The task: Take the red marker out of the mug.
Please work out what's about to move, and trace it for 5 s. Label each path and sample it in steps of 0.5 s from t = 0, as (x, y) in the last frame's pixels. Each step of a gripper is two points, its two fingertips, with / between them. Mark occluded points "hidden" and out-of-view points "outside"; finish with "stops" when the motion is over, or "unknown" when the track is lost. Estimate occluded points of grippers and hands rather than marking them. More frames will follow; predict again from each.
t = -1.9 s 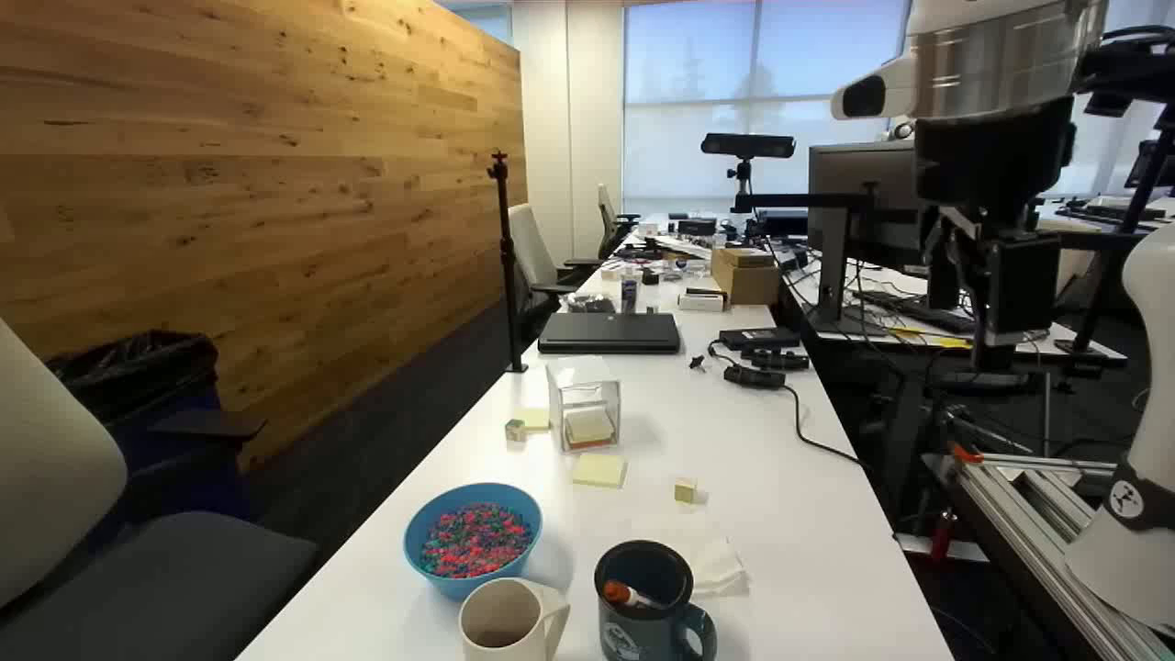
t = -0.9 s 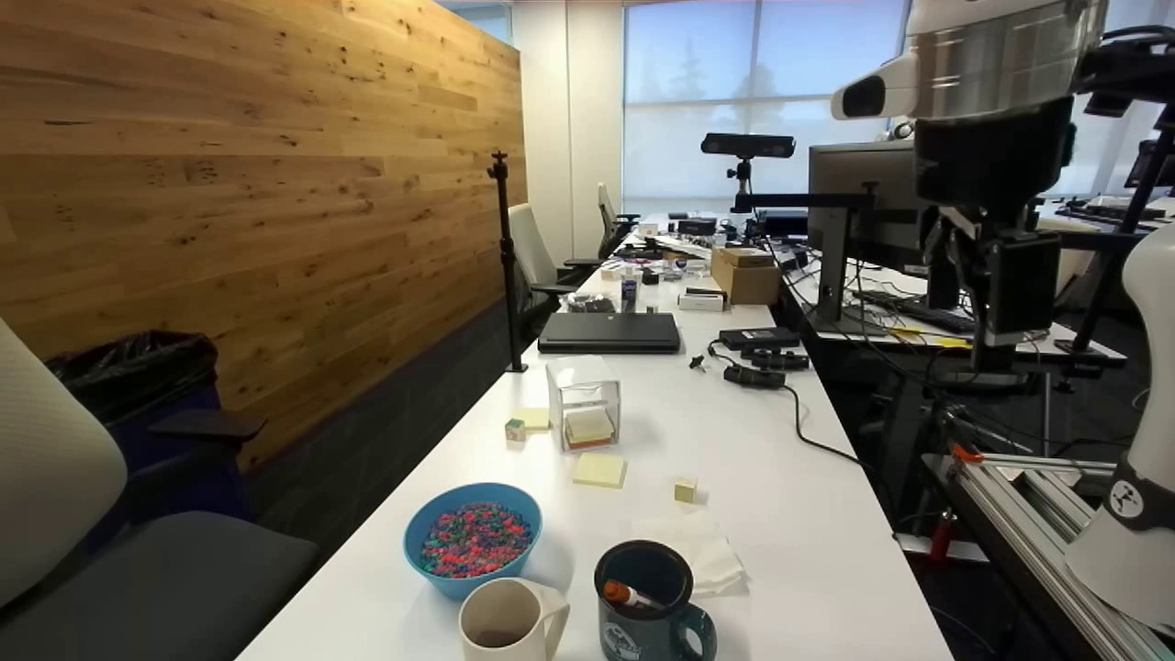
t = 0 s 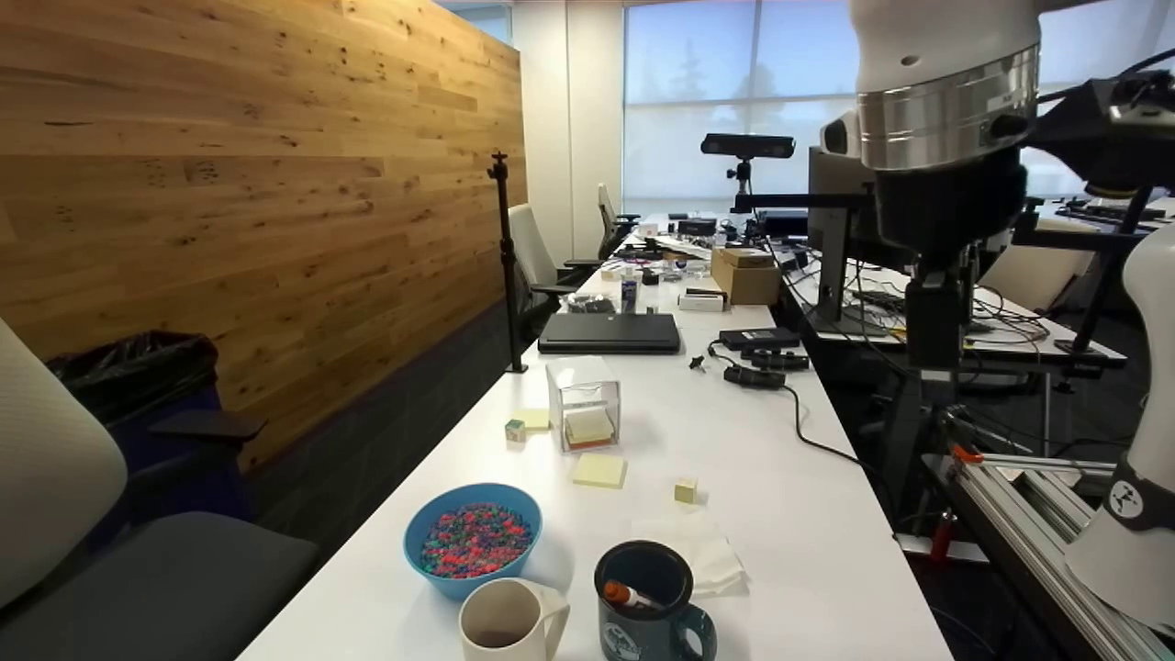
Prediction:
gripper: (944, 333)/(930, 394) (897, 340)/(858, 391) (807, 347)/(743, 380) (778, 370)/(706, 400) (754, 395)/(680, 423) (751, 421)/(674, 449) (748, 442)/(670, 470) (722, 445)/(641, 465) (721, 466)/(642, 490) (719, 470)/(640, 493) (665, 537)/(585, 551)

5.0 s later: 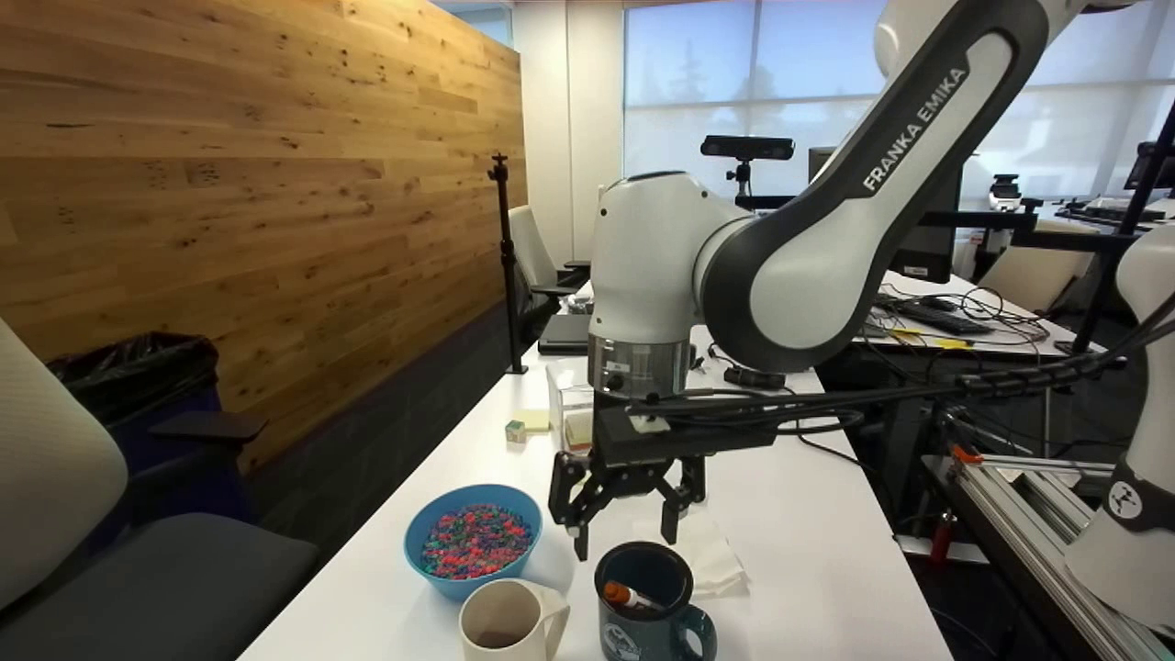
gripper: (665, 537)/(585, 551) (633, 581)/(552, 597) (620, 555)/(542, 570) (636, 558)/(561, 578) (640, 565)/(566, 591) (639, 558)/(568, 586) (645, 571)/(574, 603) (647, 576)/(576, 608) (646, 571)/(576, 603) (647, 573)/(578, 607) (639, 585)/(589, 610)

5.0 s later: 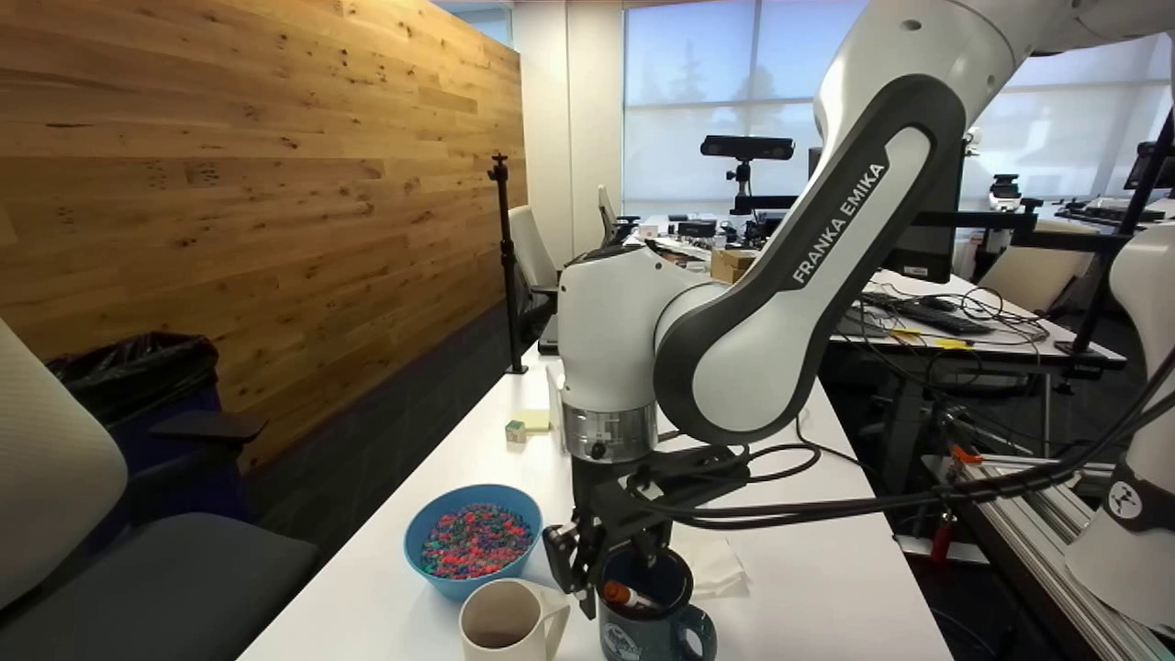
red marker: (635, 600) (630, 602) (625, 602) (619, 602) (619, 602) (589, 585) (578, 558) (579, 517) (582, 474) (598, 494) (613, 514)
dark teal mug: (650, 608) (646, 611) (634, 619) (621, 627) (621, 628) (614, 642) stops
gripper: (639, 585)/(589, 610) (626, 586)/(596, 601) (621, 579)/(598, 591) (618, 577)/(605, 583) (618, 577)/(605, 584) (592, 541)/(577, 546) (581, 511)/(566, 515) (567, 460)/(553, 460) (593, 438)/(580, 437) (615, 461)/(602, 460) (621, 486)/(608, 486)

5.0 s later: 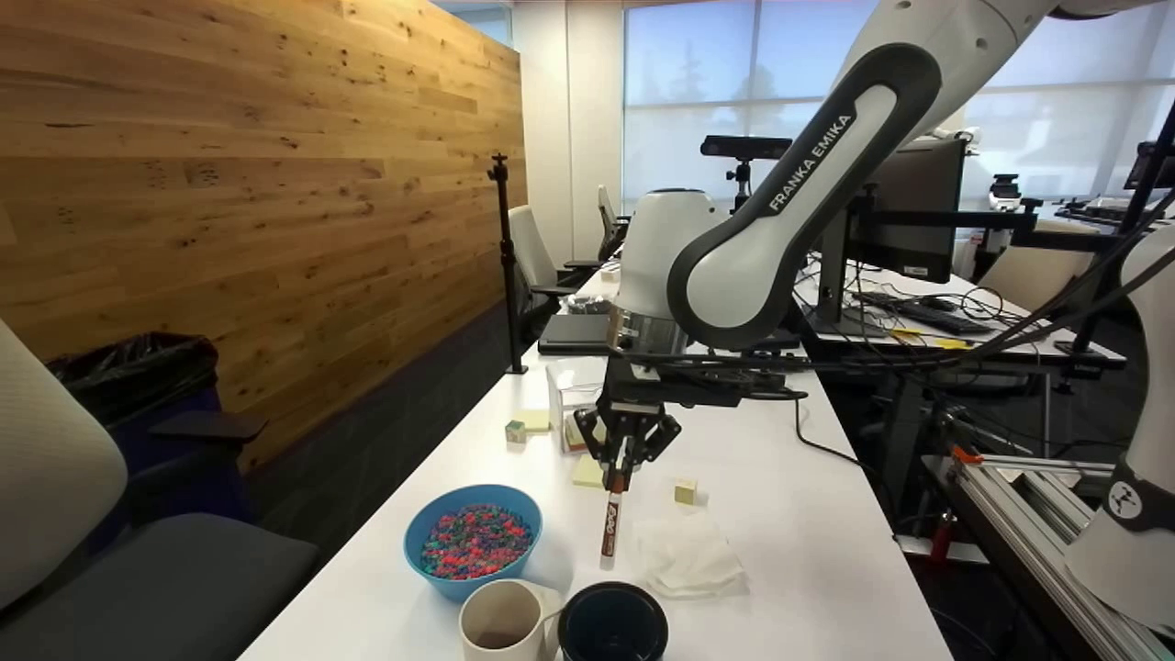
red marker: (613, 514) (619, 523) (626, 532) (628, 538) (622, 540) stops
gripper: (621, 486)/(608, 486) (623, 495)/(611, 495) (634, 492)/(599, 491) (648, 485)/(584, 482) (648, 486)/(583, 483) (652, 478)/(582, 482) (672, 463)/(605, 479) (672, 462)/(618, 492) (652, 453)/(613, 496) (639, 445)/(604, 490) (645, 429)/(622, 476)

